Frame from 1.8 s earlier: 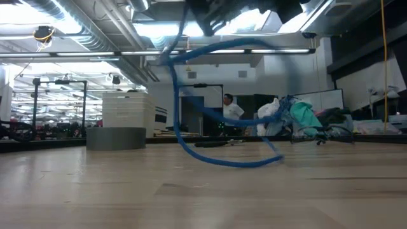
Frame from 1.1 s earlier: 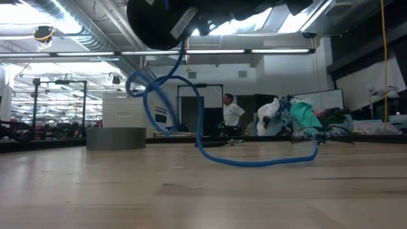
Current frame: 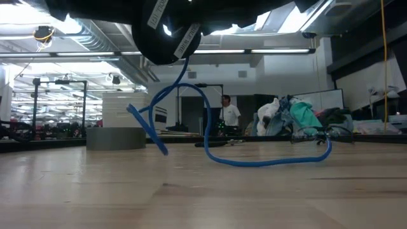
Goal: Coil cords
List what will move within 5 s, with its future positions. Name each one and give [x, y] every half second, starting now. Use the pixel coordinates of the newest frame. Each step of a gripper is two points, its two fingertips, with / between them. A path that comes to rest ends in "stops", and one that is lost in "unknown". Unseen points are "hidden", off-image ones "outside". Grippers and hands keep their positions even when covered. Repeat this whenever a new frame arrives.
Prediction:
blue cord: [199, 126] [202, 128] [204, 128] [198, 105] [175, 81] [163, 68] [163, 70] [163, 79] [153, 71] [164, 74] [162, 82]
black labeled wire spool: [167, 31] [168, 35] [167, 35] [154, 8] hidden hidden hidden hidden hidden hidden hidden
robot's left gripper: [144, 20]/[153, 12] [153, 31]/[156, 28] [153, 27]/[153, 27] outside outside outside outside outside outside outside outside
robot's right gripper: [182, 15]/[181, 15] [185, 20]/[184, 20] [188, 24]/[187, 25] [215, 22]/[208, 32] outside/[185, 2] [166, 31]/[176, 37] [155, 29]/[157, 31] [159, 25]/[160, 27] [176, 37]/[183, 40] [152, 18]/[160, 22] [149, 10]/[151, 13]

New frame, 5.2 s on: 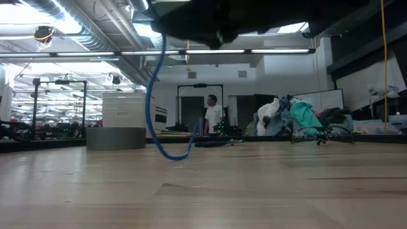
blue cord: [162, 86] [180, 99] [198, 111] [213, 117] [223, 116] [215, 112] [213, 113] [212, 115] [209, 117] [204, 118] [199, 116]
robot's right gripper: [154, 30]/[154, 31] [172, 58]/[172, 58] [194, 78]/[194, 79] [246, 139]/[246, 139] [268, 150]/[266, 149] [298, 68]/[288, 79] outside outside/[160, 3] [160, 11]/[161, 12] [148, 20]/[148, 20] [134, 10]/[134, 10]

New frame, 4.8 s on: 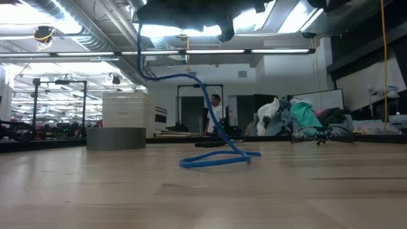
blue cord: [200, 118] [198, 113] stops
robot's right gripper: [142, 15]/[142, 15] [128, 4]/[128, 4] outside outside outside outside outside outside outside outside outside

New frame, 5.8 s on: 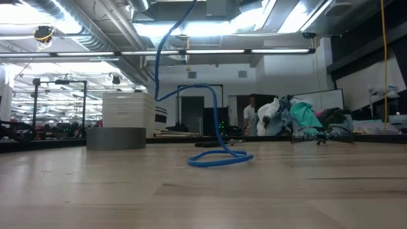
blue cord: [198, 113] [198, 113] [198, 113] [197, 112] [196, 111] [196, 110] [196, 110] [201, 109] [213, 109] [218, 107] [218, 108]
robot's left gripper: outside outside outside outside outside outside outside outside outside outside [195, 23]/[208, 28]

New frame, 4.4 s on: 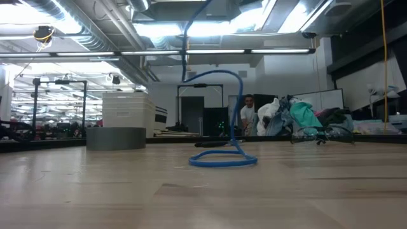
blue cord: [218, 107] [217, 108] [220, 108] [220, 108] [221, 109] [221, 109] [221, 110] [219, 111] [216, 108] [209, 108] [202, 110]
robot's left gripper: outside [196, 26]/[209, 31] [192, 26]/[205, 33] [207, 44]/[214, 49] [202, 44]/[209, 50] [201, 48]/[207, 52] [201, 52]/[201, 53] [196, 49]/[196, 49] [187, 11]/[187, 11] [180, 12]/[180, 12] [173, 40]/[173, 40]

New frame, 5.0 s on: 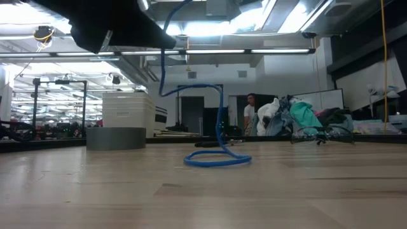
blue cord: [201, 111] [210, 107] [206, 103] [203, 100] [214, 100] [222, 101] [222, 103] [212, 106] [212, 103] [211, 101] [207, 103]
robot's left gripper: [173, 41]/[173, 41] [183, 1]/[183, 1] outside outside outside outside outside outside outside outside [210, 14]/[208, 8]

